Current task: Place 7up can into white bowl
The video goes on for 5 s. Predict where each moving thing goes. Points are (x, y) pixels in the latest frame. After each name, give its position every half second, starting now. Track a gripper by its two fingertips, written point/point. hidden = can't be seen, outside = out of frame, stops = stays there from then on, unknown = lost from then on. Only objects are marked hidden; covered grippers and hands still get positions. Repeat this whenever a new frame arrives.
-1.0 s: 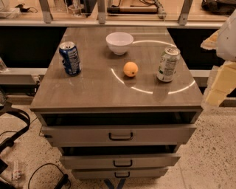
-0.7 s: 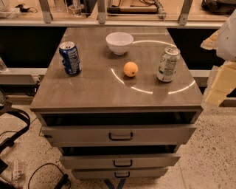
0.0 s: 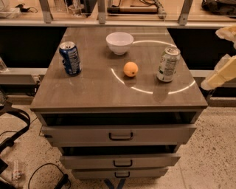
silver-green 7up can: (169, 64) (169, 64) (169, 64) (169, 64) (169, 64) (168, 64) (166, 64) (164, 64) (160, 51) (145, 30) (131, 10)
robot gripper: (203, 86)/(217, 33) (190, 73)/(210, 32) (179, 73)/(197, 40) (168, 74)/(184, 46) (161, 73)/(176, 47) (155, 71)/(169, 48) (155, 67)/(166, 49) (154, 63)/(163, 50) (150, 48)/(159, 37) (136, 24)/(143, 18) (122, 1)/(128, 0)

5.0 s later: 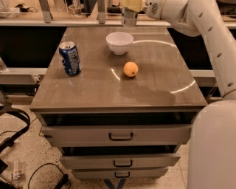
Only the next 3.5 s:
silver-green 7up can: (131, 10) (123, 16) (121, 24) (120, 26) (120, 29) (120, 30) (119, 32) (119, 35)
robot gripper: (122, 1)/(128, 0) (114, 7)/(120, 3) (112, 17)/(118, 11) (111, 19)/(118, 14) (111, 22)/(117, 17) (111, 24)/(117, 18) (107, 26)/(118, 17) (104, 28)/(119, 15)

